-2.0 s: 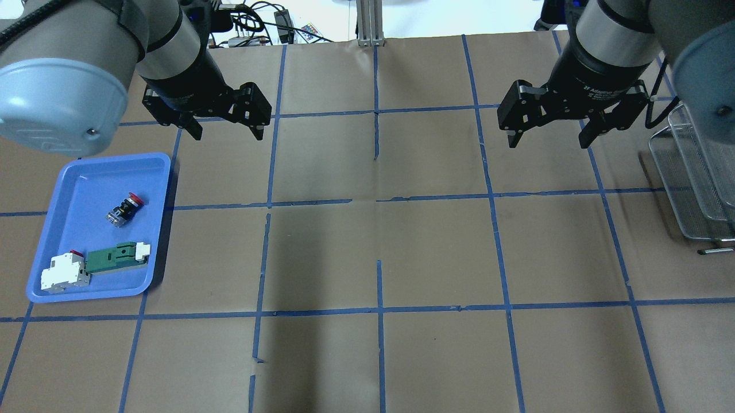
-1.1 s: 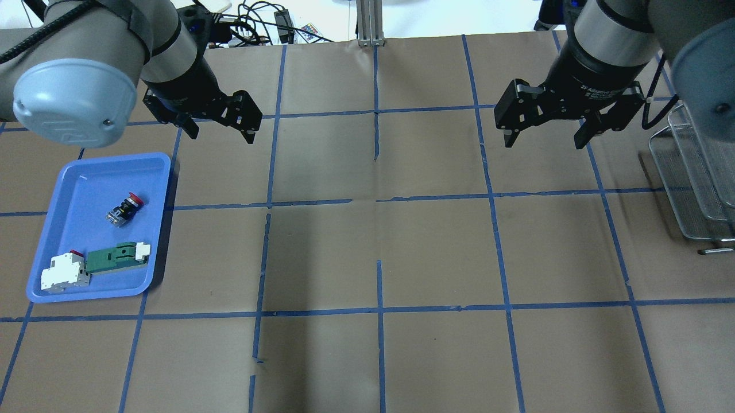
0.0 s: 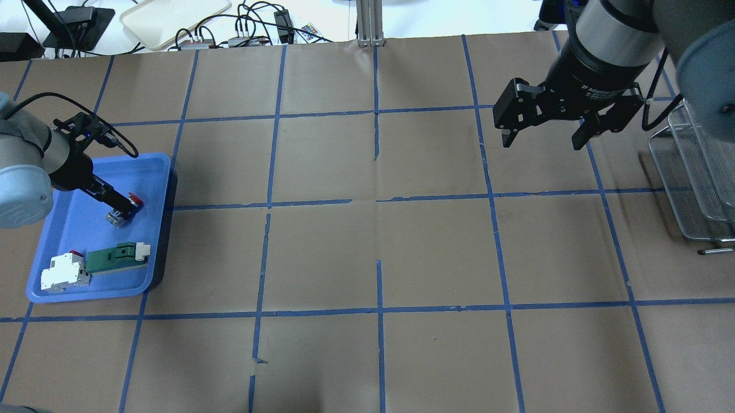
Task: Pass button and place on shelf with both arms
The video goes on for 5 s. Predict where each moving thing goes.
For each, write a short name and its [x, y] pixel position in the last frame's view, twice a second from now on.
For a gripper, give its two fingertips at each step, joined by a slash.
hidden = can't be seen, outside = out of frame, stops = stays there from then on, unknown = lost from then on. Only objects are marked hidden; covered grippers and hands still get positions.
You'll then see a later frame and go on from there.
red push button: [124, 209] [124, 209] [124, 209] [122, 205] [148, 177] [209, 151] [296, 135] [379, 118] [434, 104] [449, 104] [451, 102]
robot's left gripper: [106, 181]/[136, 200] [111, 193]/[135, 216] [116, 197]/[138, 218] [120, 203]/[129, 211] [136, 175]/[141, 185] [201, 147]/[203, 158] [296, 134]/[298, 147] [376, 117]/[377, 133] [430, 106]/[431, 123] [446, 107]/[447, 124] [447, 105]/[449, 122]
robot's right gripper: [508, 141]/[573, 143] [509, 140]/[573, 143] [508, 139]/[573, 142] [507, 139]/[571, 142] [506, 122]/[571, 127] [499, 117]/[563, 119] [486, 112]/[542, 100] [486, 112]/[525, 81] [485, 106]/[508, 62] [479, 112]/[498, 62] [478, 128]/[493, 77]

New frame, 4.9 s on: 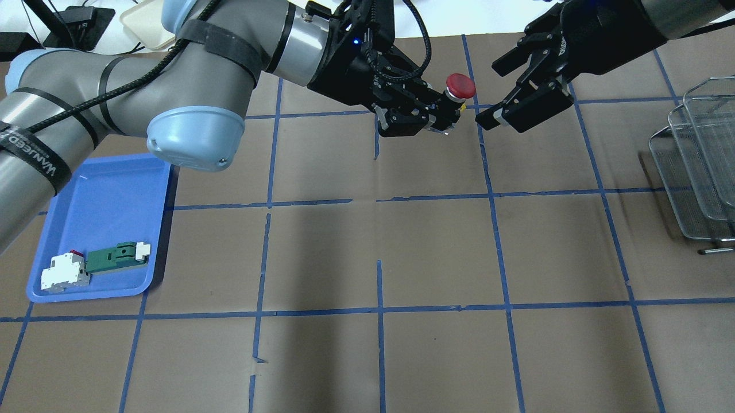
red push button: [451, 102] [451, 102] [451, 102] [453, 101] [454, 109] [454, 110] [454, 109] [454, 110] [478, 116] [552, 128] hidden
robot's left gripper: [447, 105]/[449, 123] [447, 104]/[449, 122] [447, 104]/[449, 122] [449, 104]/[451, 122] [449, 112]/[451, 131] [449, 113]/[451, 132] [449, 110]/[451, 129] [445, 99]/[450, 131] [399, 86]/[418, 135] [320, 105]/[343, 151] [236, 107]/[266, 145]
robot's right gripper: [478, 123]/[495, 72] [479, 140]/[487, 86] [472, 132]/[479, 77] [469, 127]/[476, 74] [460, 127]/[468, 75] [453, 126]/[462, 76] [448, 116]/[453, 91] [449, 115]/[453, 92] [459, 118]/[463, 96] [579, 131]/[584, 113] outside

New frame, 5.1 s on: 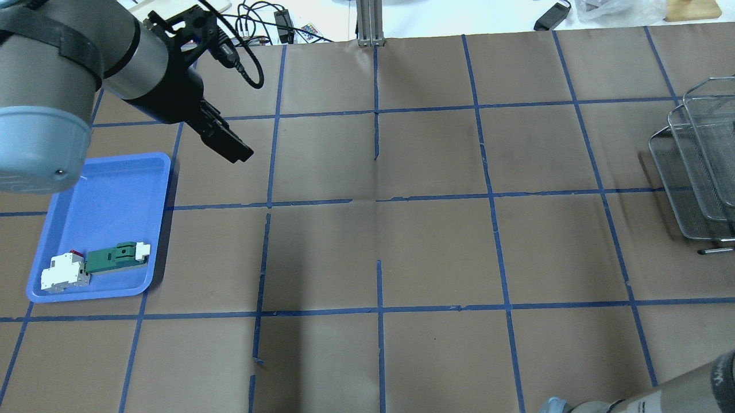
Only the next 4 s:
robot's left gripper: [219, 116]/[249, 152] [186, 120]/[223, 149] [189, 132]/[240, 139] [206, 140]/[262, 139] [206, 146]/[262, 143] [205, 146]/[261, 143] [205, 144]/[261, 141] stops
robot's right gripper: outside outside outside outside [699, 100]/[723, 71] [545, 93]/[597, 73] [502, 110]/[570, 111] [502, 105]/[568, 108] [495, 99]/[556, 102]

